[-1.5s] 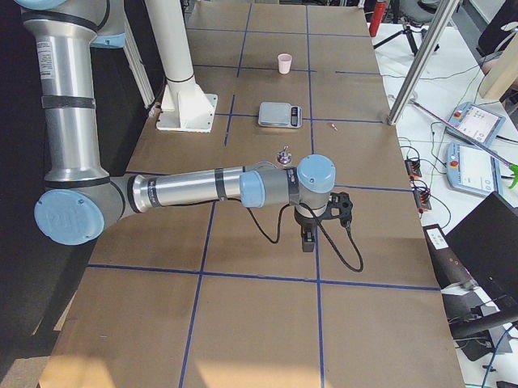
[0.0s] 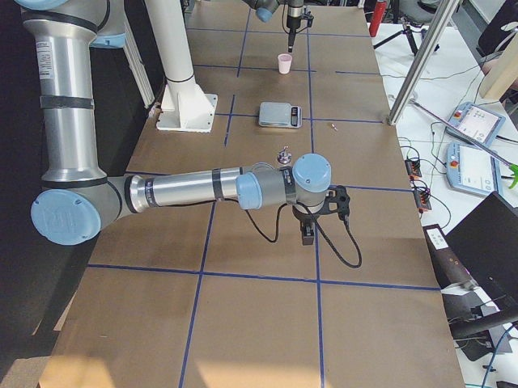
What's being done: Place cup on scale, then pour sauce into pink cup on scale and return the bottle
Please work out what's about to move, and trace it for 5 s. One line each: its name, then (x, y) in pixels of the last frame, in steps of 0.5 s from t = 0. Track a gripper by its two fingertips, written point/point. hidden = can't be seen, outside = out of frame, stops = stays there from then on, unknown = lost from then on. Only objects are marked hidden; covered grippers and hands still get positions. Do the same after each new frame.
pink cup: (285, 63) (286, 64) (288, 64) (288, 69) (286, 85) (285, 92) (284, 99) (282, 101) stops
robot's left gripper: (291, 46)/(290, 53) (287, 52)/(284, 59) (285, 58)/(285, 60) (291, 61)/(291, 61) (285, 79)/(285, 80) (282, 90)/(282, 90) (282, 94)/(282, 95) (282, 95)/(282, 95) (278, 97)/(279, 97) (276, 96)/(277, 99) (284, 79)/(287, 85)
robot's right gripper: (303, 211)/(306, 239) (303, 210)/(306, 237) (303, 210)/(306, 237) (303, 198)/(307, 225) (300, 161)/(306, 185) (286, 131)/(288, 154) (261, 134)/(264, 154) (257, 144)/(258, 163) (257, 150)/(258, 168) (258, 151)/(259, 170) (263, 158)/(264, 175)

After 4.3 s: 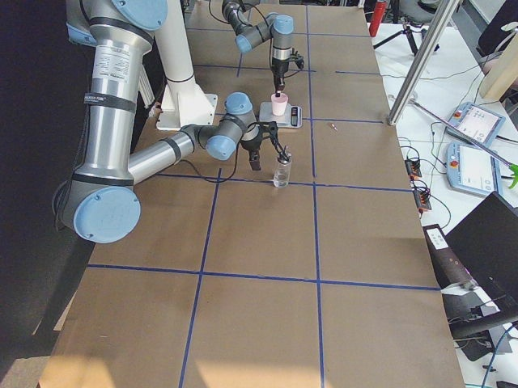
robot's left gripper: (277, 98)/(277, 98) (277, 88)/(280, 94) (293, 67)/(296, 72) (309, 43)/(310, 50) (310, 29)/(305, 38) (313, 21)/(307, 30) (316, 16)/(310, 25) (317, 12)/(312, 22) stops
robot's right gripper: (258, 151)/(259, 169) (261, 154)/(262, 172) (266, 161)/(267, 178) (270, 162)/(270, 178) (274, 161)/(274, 178) (277, 159)/(277, 176) (277, 164)/(276, 180) (277, 167)/(278, 183) (280, 164)/(280, 181) (283, 161)/(283, 177) (285, 163)/(285, 179)

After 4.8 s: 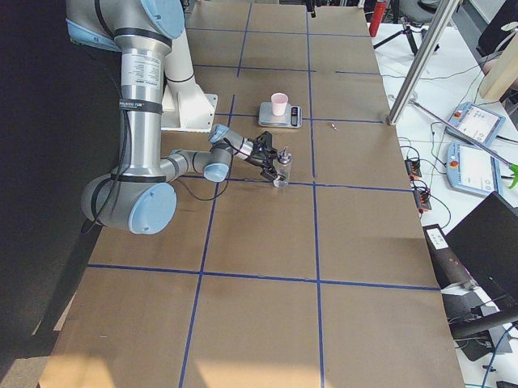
clear glass sauce bottle: (282, 168) (282, 168) (283, 168) (286, 161) (289, 155) (290, 142) (290, 126) (286, 115) (283, 112) stops
robot's right gripper: (284, 163)/(284, 179) (285, 164)/(285, 180) (286, 164)/(287, 180) (290, 162)/(291, 173) (294, 155)/(295, 166) (298, 140)/(300, 149) (296, 126)/(299, 131) (289, 117)/(292, 117) (284, 118)/(289, 113) (284, 118)/(289, 110) (286, 115)/(291, 105)

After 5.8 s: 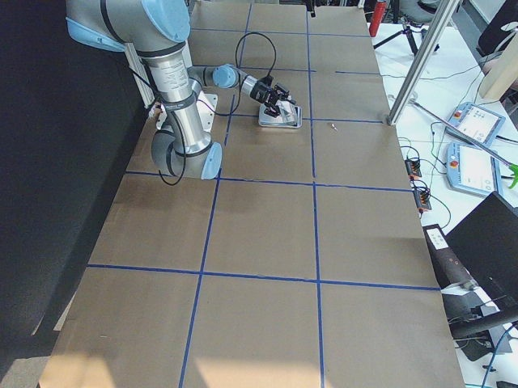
clear glass sauce bottle: (287, 109) (287, 109) (288, 109) (289, 108) (286, 109) (283, 110) (281, 115) (279, 123) (278, 135) (277, 150) (276, 160)
robot's right gripper: (289, 117)/(295, 105) (289, 115)/(296, 102) (290, 115)/(296, 102) (290, 115)/(297, 102) (291, 116)/(297, 104) (287, 118)/(291, 110) (284, 119)/(285, 120) (284, 121)/(282, 127) (284, 137)/(282, 147) (282, 154)/(280, 166) (282, 158)/(280, 169)

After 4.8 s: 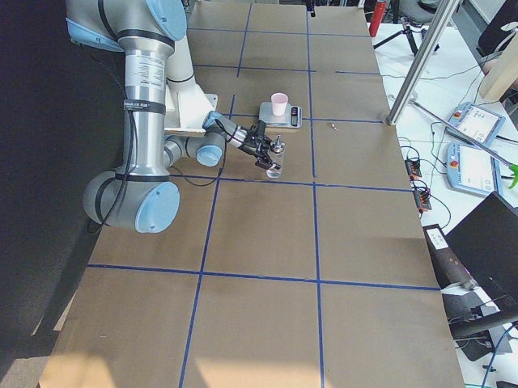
robot's left gripper: (318, 8)/(313, 18) (318, 7)/(313, 17) (318, 7)/(313, 17) (318, 7)/(313, 17) (318, 7)/(313, 17) (318, 7)/(313, 17) (318, 7)/(313, 17) (318, 7)/(313, 17) (317, 7)/(312, 17) (312, 11)/(307, 21) (309, 3)/(304, 11)
robot's right gripper: (282, 157)/(280, 168) (282, 159)/(280, 170) (282, 161)/(280, 172) (281, 161)/(279, 173) (280, 157)/(277, 173) (275, 157)/(273, 173) (265, 158)/(262, 175) (251, 157)/(247, 173) (246, 165)/(243, 182) (261, 188)/(259, 209) (276, 211)/(275, 235)

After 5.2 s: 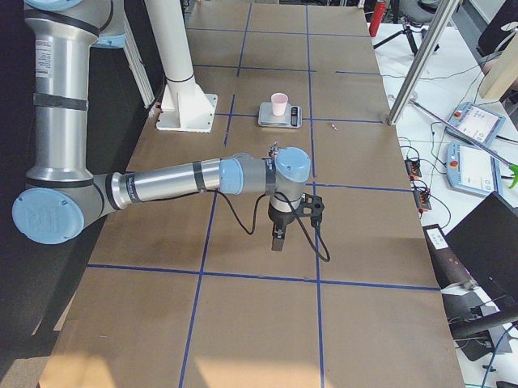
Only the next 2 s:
robot's right gripper: (278, 223)/(276, 248) (277, 233)/(273, 259) (276, 228)/(271, 254) stops

